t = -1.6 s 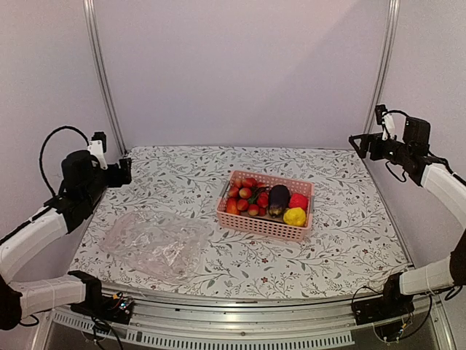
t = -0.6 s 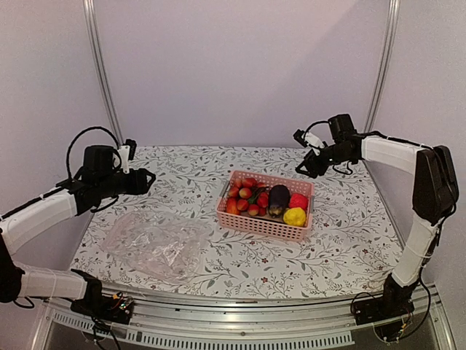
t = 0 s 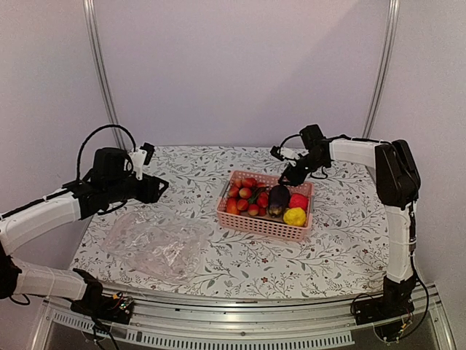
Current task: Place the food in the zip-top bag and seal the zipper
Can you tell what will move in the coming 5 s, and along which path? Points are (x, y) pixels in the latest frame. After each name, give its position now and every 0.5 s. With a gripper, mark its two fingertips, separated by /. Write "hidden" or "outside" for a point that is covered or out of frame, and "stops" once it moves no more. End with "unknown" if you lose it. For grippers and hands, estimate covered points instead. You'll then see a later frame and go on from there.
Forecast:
pink perforated basket: (266, 206) (289, 206) (312, 206) (318, 206) stops
clear zip-top bag: (157, 244) (157, 244) (157, 244) (157, 244) (162, 231) (170, 207) (181, 193) (193, 204) (192, 198) (193, 198) (200, 191)
yellow pear: (295, 217) (309, 221) (322, 224) (326, 225) stops
round red fruit: (298, 202) (318, 209) (338, 216) (344, 218) stops
bunch of red lychees: (249, 196) (276, 193) (304, 189) (312, 188) stops
purple eggplant: (278, 201) (299, 203) (320, 206) (326, 206) stops
red-orange mango: (232, 207) (258, 200) (284, 192) (291, 190) stops
robot's left gripper: (153, 180)/(168, 185) (154, 183)/(169, 188) (130, 185)/(153, 187) (113, 213)/(133, 205) (125, 228)/(136, 222) (143, 186)/(143, 186) (209, 178)/(214, 181) (233, 205)/(245, 222) (206, 225)/(216, 239) (194, 220)/(202, 233) (199, 206)/(199, 206)
robot's right gripper: (281, 182)/(285, 175) (286, 180)/(287, 179) (338, 192)/(338, 192) (345, 182)/(358, 175) (343, 179)/(355, 173) (342, 182)/(354, 175) stops

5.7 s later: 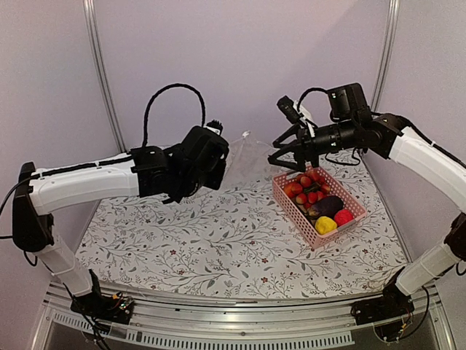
clear zip-top bag: (234, 166) (224, 167) (216, 167) (208, 168) (202, 169) (197, 169) (192, 170) (187, 174) (216, 196) (226, 191) (229, 183)
robot's left gripper: (210, 162)/(210, 162) (200, 161)/(200, 161) (207, 164)/(208, 164) (197, 167)/(197, 167) (192, 166)/(192, 166) (185, 163)/(185, 163) (167, 164)/(167, 164) (178, 171)/(178, 171) (209, 198)/(209, 198) (225, 182)/(225, 182) (225, 175)/(225, 175)
robot's right gripper: (270, 160)/(275, 146) (226, 163)/(238, 148) (210, 165)/(227, 153) (227, 157)/(227, 157) (236, 160)/(238, 159) (221, 167)/(230, 160) (273, 159)/(281, 145) (322, 168)/(332, 155) (316, 184)/(325, 175) (317, 188)/(327, 181) (329, 203)/(335, 194)

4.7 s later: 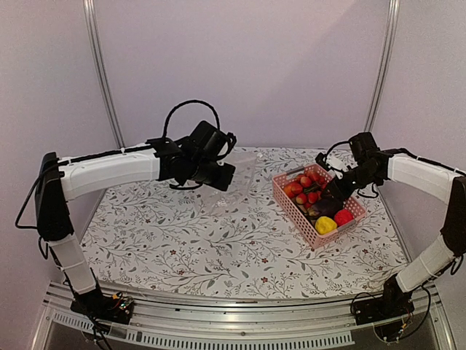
clear zip-top bag: (229, 184) (228, 182) (225, 182) (225, 182) (227, 178) (233, 175) (245, 168) (250, 158) (237, 175) (222, 169) (182, 142)
yellow pear: (326, 225) (326, 225) (326, 225) (328, 227) (329, 222) (316, 184) (276, 160) (259, 149) (225, 185) (219, 202) (169, 154)
robot's left gripper: (226, 177)/(226, 177) (224, 176)/(224, 176) (222, 178)/(222, 178) (222, 179)/(222, 179) (224, 174)/(224, 174) (233, 168)/(233, 168) (243, 159)/(243, 159) (242, 147)/(243, 147) (241, 152)/(241, 152) (213, 146)/(213, 146) (178, 131)/(178, 131)
robot's right gripper: (323, 196)/(330, 188) (329, 210)/(335, 200) (326, 225)/(333, 212) (325, 229)/(330, 219) (328, 217)/(331, 210) (314, 177)/(317, 169) (268, 148)/(269, 139) (260, 143)/(263, 136) (255, 150)/(264, 137) (284, 134)/(292, 121) (330, 181)/(340, 173)

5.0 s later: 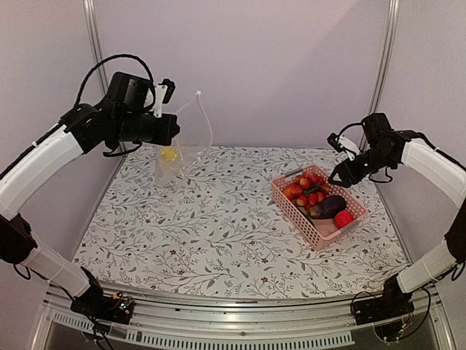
clear zip-top bag: (182, 142) (197, 176) (197, 174) (197, 174) (197, 174) (197, 173) (200, 172) (212, 168) (223, 169) (217, 176) (226, 182)
yellow pear: (169, 154) (178, 195) (178, 194) (179, 193) (179, 193) (180, 193) (183, 193) (198, 194) (216, 197) (206, 207) (224, 216)
round red fruit: (344, 219) (344, 219) (344, 220) (343, 220) (342, 220) (342, 210) (324, 166) (277, 140) (243, 146) (216, 179) (227, 199)
robot's left gripper: (178, 131)/(178, 131) (197, 161)/(197, 161) (197, 158)/(197, 158) (197, 157)/(197, 157) (197, 157)/(197, 157) (197, 156)/(197, 156) (199, 155)/(199, 155) (211, 151)/(211, 151) (222, 152)/(222, 152) (220, 145)/(220, 145) (222, 147)/(222, 147)
robot's right gripper: (330, 181)/(340, 173) (339, 202)/(350, 194) (339, 211)/(351, 202) (339, 219)/(351, 210) (340, 221)/(350, 214) (337, 207)/(347, 201) (322, 163)/(329, 157) (276, 136)/(279, 124) (235, 149)/(239, 138) (231, 161)/(239, 146) (236, 194)/(234, 174)

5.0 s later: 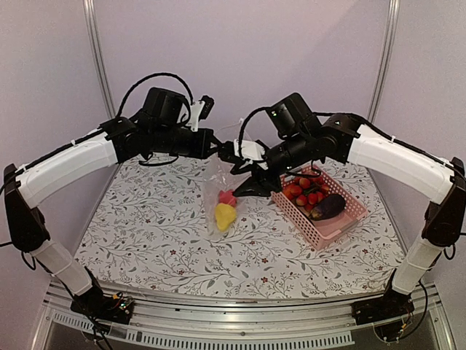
clear zip-top bag: (226, 182) (227, 182) (224, 182) (233, 182) (236, 188) (223, 192) (210, 195) (208, 195) (208, 190) (223, 190) (219, 191)
yellow pear: (224, 216) (224, 216) (219, 212) (221, 209) (222, 221) (213, 218) (203, 214) (202, 214) (203, 213) (222, 231) (212, 229)
round red fruit: (227, 199) (225, 198) (227, 196) (236, 200) (238, 215) (227, 209) (216, 203) (215, 203) (221, 203) (242, 221) (233, 221)
robot's left gripper: (221, 147)/(221, 147) (222, 148)/(222, 148) (189, 156)/(202, 159) (182, 188)/(195, 194) (181, 177)/(198, 185) (149, 113)/(170, 114) (179, 135)/(196, 136) (203, 148)/(220, 154) (216, 158)/(217, 158) (218, 153)/(219, 153) (219, 153)/(220, 154)
robot's right gripper: (235, 194)/(234, 173) (236, 191)/(234, 178) (227, 180)/(227, 179) (227, 152)/(227, 152) (227, 145)/(227, 144) (209, 122)/(209, 122) (191, 191)/(190, 191) (190, 192)/(190, 190) (196, 186)/(193, 172) (237, 159)/(237, 132) (232, 176)/(230, 156)

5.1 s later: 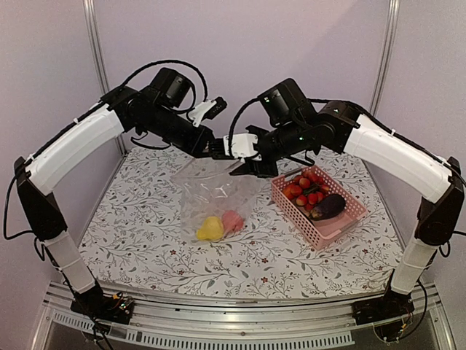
clear zip-top bag: (218, 192) (212, 187) (204, 181) (187, 168) (191, 182) (191, 182) (194, 179) (195, 178) (196, 178) (205, 180) (236, 182)
yellow pear: (210, 229) (209, 227) (207, 225) (188, 206) (175, 206) (175, 206) (180, 208) (183, 210) (184, 211) (194, 214) (227, 217)
round red fruit: (232, 221) (229, 217) (226, 213) (203, 193) (189, 192) (189, 193) (195, 194) (199, 195) (200, 196) (212, 200) (248, 207)
bunch of red lychees: (309, 190) (309, 190) (309, 190) (309, 190) (309, 190) (309, 190) (309, 189) (310, 189) (311, 183) (308, 147) (288, 99)
robot's left gripper: (218, 153)/(220, 154) (215, 154)/(219, 156) (215, 152)/(216, 152) (182, 131)/(182, 131) (204, 156)/(204, 156) (202, 157)/(202, 157) (198, 151)/(199, 151) (196, 149)/(200, 150) (196, 149)/(197, 150) (204, 148)/(204, 148) (238, 144)/(238, 144)
robot's right gripper: (232, 175)/(229, 159) (230, 175)/(229, 166) (230, 176)/(229, 166) (304, 140)/(308, 130) (328, 195)/(332, 186) (325, 190)/(329, 175) (312, 190)/(315, 176) (316, 181)/(316, 179) (318, 174)/(319, 174) (320, 121)/(320, 120) (313, 70)/(313, 69)

